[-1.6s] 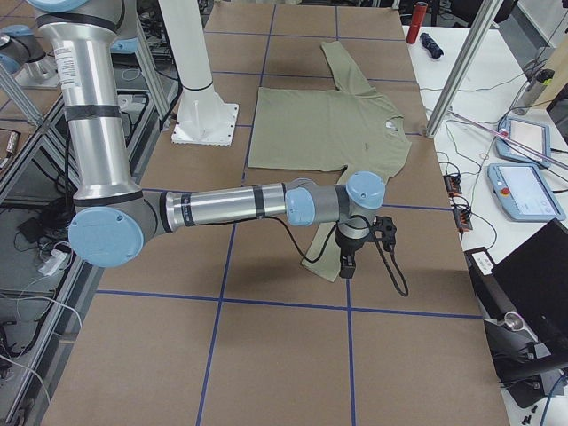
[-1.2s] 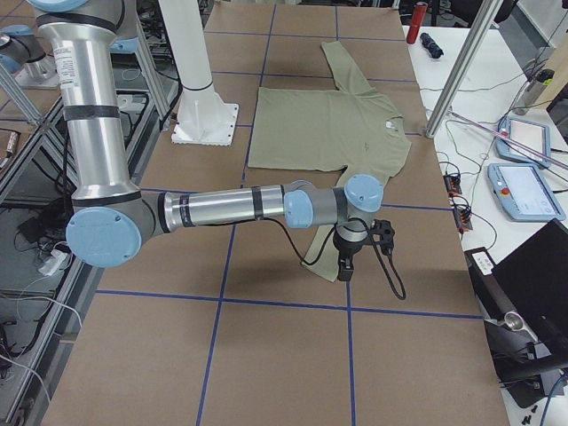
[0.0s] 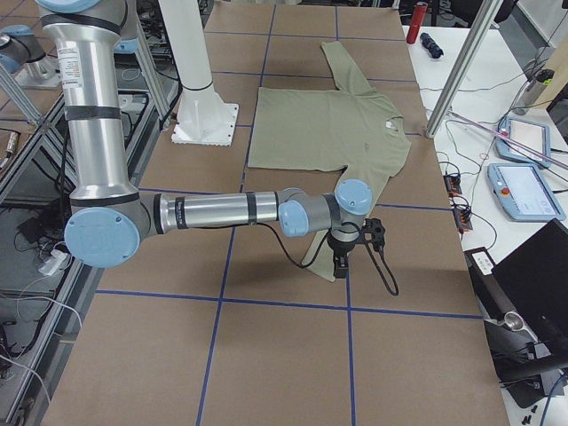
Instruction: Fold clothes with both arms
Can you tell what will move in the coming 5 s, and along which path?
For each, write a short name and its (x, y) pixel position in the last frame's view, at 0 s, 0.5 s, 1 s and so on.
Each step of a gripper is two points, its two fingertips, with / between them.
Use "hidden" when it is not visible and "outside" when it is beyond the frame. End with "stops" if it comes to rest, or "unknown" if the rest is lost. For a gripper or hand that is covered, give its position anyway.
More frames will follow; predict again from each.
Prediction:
robot's right gripper: (333, 254)/(335, 281) (337, 263)/(333, 289) (336, 266)/(331, 290) (332, 269)/(327, 290) (330, 271)/(327, 286) (330, 269)/(328, 279) (330, 265)/(330, 266) (337, 233)/(337, 233) (352, 172)/(352, 173) (362, 114)/(362, 115) (349, 83)/(349, 83)

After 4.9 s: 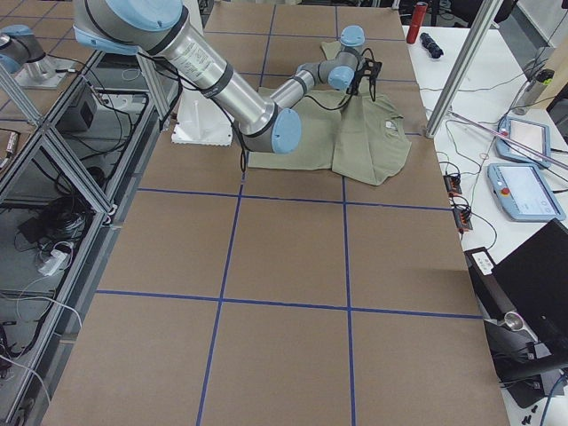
robot's left gripper: outside outside outside outside (338, 2)/(334, 8) (336, 27)/(333, 32) (335, 35)/(333, 41) (335, 39)/(334, 45) stops
robot's right gripper: (351, 86)/(351, 86) (341, 78)/(341, 79) (341, 77)/(341, 78) (341, 75)/(340, 81) (350, 68)/(347, 79) (354, 87)/(349, 101) (352, 102)/(348, 115) (352, 106)/(347, 119) stops

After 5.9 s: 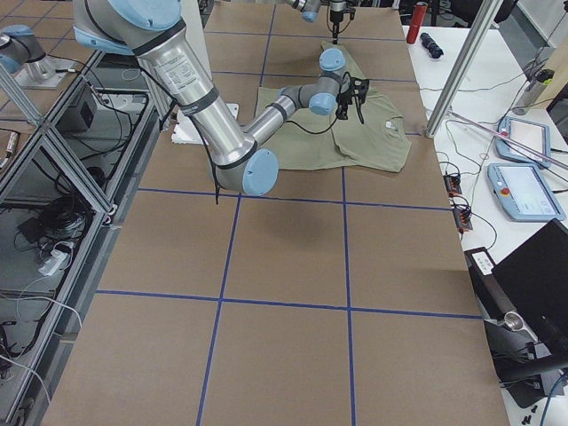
robot's left gripper: (334, 46)/(334, 46) (338, 45)/(338, 45) (347, 44)/(347, 44) (359, 62)/(359, 62) (366, 105)/(366, 105) (358, 134)/(358, 134) (355, 140)/(358, 141) (340, 131)/(344, 131) (316, 102)/(319, 101) (306, 88)/(307, 87) (302, 86)/(304, 86)
robot's right gripper: (350, 105)/(346, 119) (354, 109)/(349, 125) (362, 133)/(358, 154) (362, 173)/(360, 196) (357, 190)/(355, 215) (356, 193)/(354, 218) (356, 195)/(355, 220) (349, 177)/(346, 201) (318, 146)/(311, 167) (279, 140)/(270, 158) (265, 148)/(254, 164)

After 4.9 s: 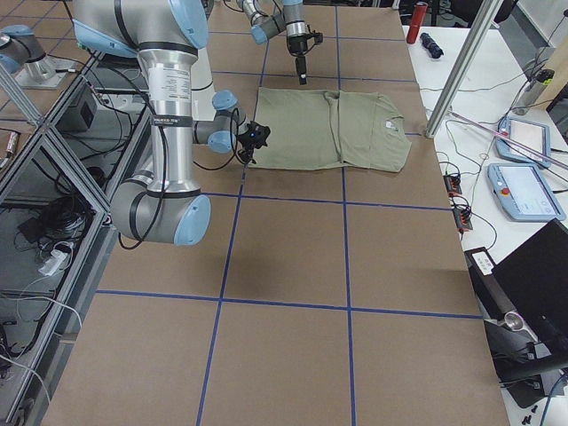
robot's left gripper: (302, 86)/(304, 86) (302, 86)/(303, 86) (302, 86)/(303, 86) (302, 86)/(303, 86) (302, 86)/(303, 86) (301, 86)/(303, 86) (291, 86)/(293, 89) (275, 83)/(278, 88) (265, 85)/(268, 91) (258, 87)/(261, 93) (258, 90)/(259, 92)
robot's right gripper: (266, 147)/(255, 163) (261, 153)/(250, 168) (258, 155)/(248, 169) (257, 158)/(249, 168) (252, 164)/(251, 164) (248, 163)/(248, 163) stops

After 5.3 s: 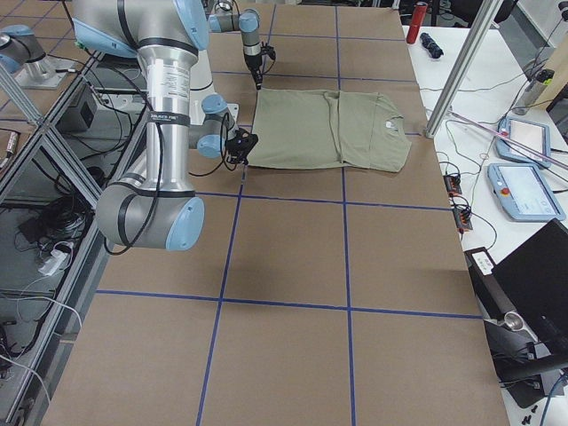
olive green long-sleeve shirt: (328, 130) (322, 130) (316, 130) (315, 130) (324, 132) (337, 132) (343, 132) (349, 131) stops
robot's left gripper: (258, 91)/(258, 91) (255, 87)/(255, 87) (246, 82)/(246, 82) (247, 76)/(247, 76) (279, 74)/(279, 74) (312, 74)/(312, 74) (340, 76)/(340, 76) (355, 80)/(355, 80) (358, 85)/(358, 85) (360, 85)/(360, 85) (363, 87)/(363, 87)
robot's right gripper: (246, 164)/(246, 164) (241, 162)/(241, 162) (230, 159)/(229, 159) (240, 156)/(240, 156) (273, 154)/(273, 154) (317, 154)/(317, 154) (349, 154)/(349, 154) (370, 165)/(370, 165) (376, 172)/(376, 172) stops

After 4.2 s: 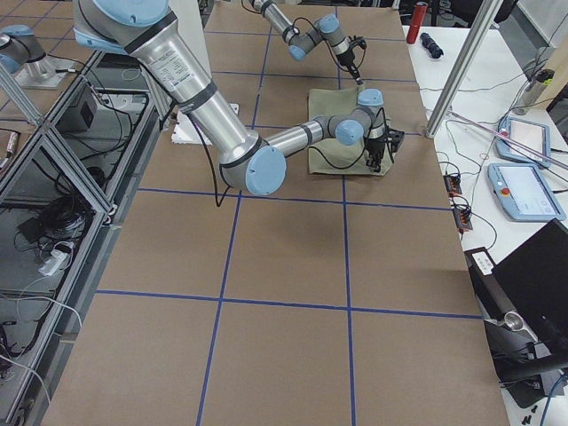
olive green long-sleeve shirt: (351, 133) (351, 133) (351, 134) (351, 134) (351, 134) (351, 134) (351, 134) (351, 134) (351, 134) (344, 138) (337, 142)
robot's left gripper: (359, 85)/(359, 85) (361, 86)/(362, 86) (363, 87)/(363, 87) (364, 87)/(365, 88) (366, 84)/(367, 86) (365, 83)/(367, 86) (365, 83)/(367, 86) (365, 83)/(367, 86) (365, 83)/(367, 86) (365, 82)/(367, 84) (347, 78)/(348, 79)
robot's right gripper: (377, 172)/(377, 172) (377, 172)/(377, 172) (377, 173)/(377, 173) (378, 171)/(377, 172) (373, 161)/(369, 169) (339, 163)/(331, 174) (321, 164)/(310, 174) (316, 166)/(306, 176) (314, 169)/(309, 174) (310, 170)/(309, 170) (294, 166)/(294, 167)

